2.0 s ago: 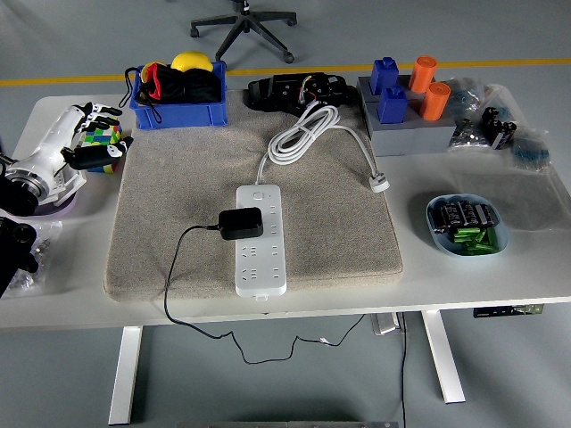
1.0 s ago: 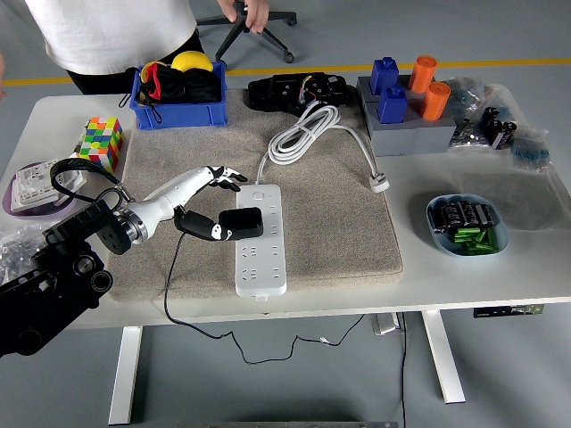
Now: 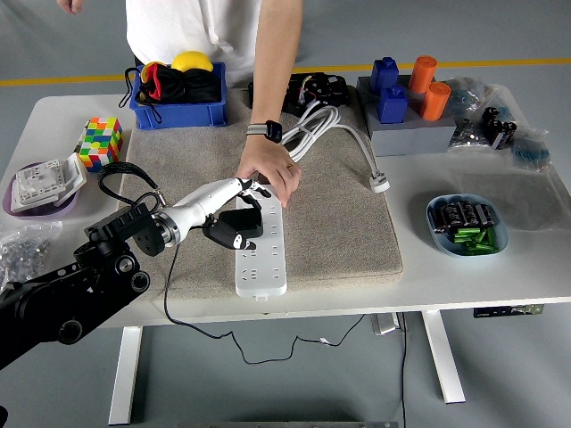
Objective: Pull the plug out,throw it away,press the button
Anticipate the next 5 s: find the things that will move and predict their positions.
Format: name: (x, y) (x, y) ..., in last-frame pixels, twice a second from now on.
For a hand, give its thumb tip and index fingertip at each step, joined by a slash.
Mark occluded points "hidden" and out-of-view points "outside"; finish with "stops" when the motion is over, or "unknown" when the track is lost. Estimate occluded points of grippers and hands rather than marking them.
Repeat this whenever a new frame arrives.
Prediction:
black power adapter plug: (241, 223) (241, 223) (244, 221) (242, 201) (215, 206) (196, 210) (194, 210) (194, 210) hidden (194, 210) (192, 214)
white and black robot hand: (255, 247)/(270, 195) (254, 238)/(265, 202) (252, 233)/(265, 202) (250, 212)/(259, 180) (224, 215)/(231, 185) (214, 214)/(218, 174) (239, 213)/(241, 160) (265, 193)/(266, 172) (271, 201)/(274, 195) (257, 198)/(259, 193) (255, 200)/(260, 195)
human hand with watch on the right: (238, 185)/(284, 206) (238, 185)/(284, 206) (240, 185)/(285, 207) (240, 185)/(285, 207) (244, 178)/(284, 193) (252, 175)/(269, 184) (254, 175)/(264, 183) stops
human hand on the left: (76, 10)/(72, 14) (71, 5)/(68, 10) (75, 8)/(72, 12) (79, 12)/(76, 17) (84, 18)/(81, 23) (88, 23)/(85, 27) (91, 27)/(88, 31) (93, 28)/(90, 33) (91, 29)/(88, 35) (93, 30)/(91, 36) (95, 32)/(93, 37)

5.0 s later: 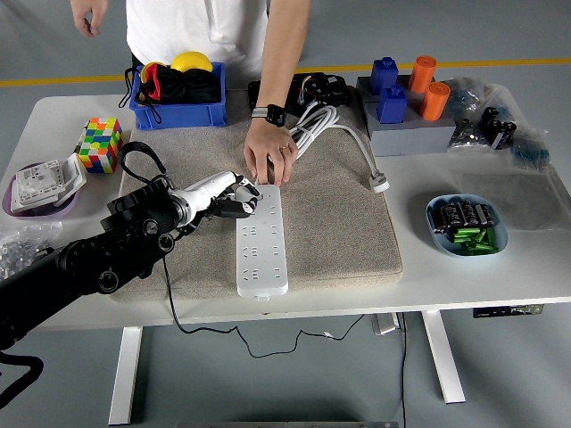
white and black robot hand: (255, 200)/(260, 195) (256, 202)/(260, 196) (253, 187)/(256, 181) (221, 147)/(222, 139) (163, 117)/(161, 105) (113, 110)/(107, 95) (85, 106)/(77, 90) (81, 105)/(71, 87) (81, 102)/(70, 85) (87, 99)/(77, 82) (89, 98)/(79, 82)

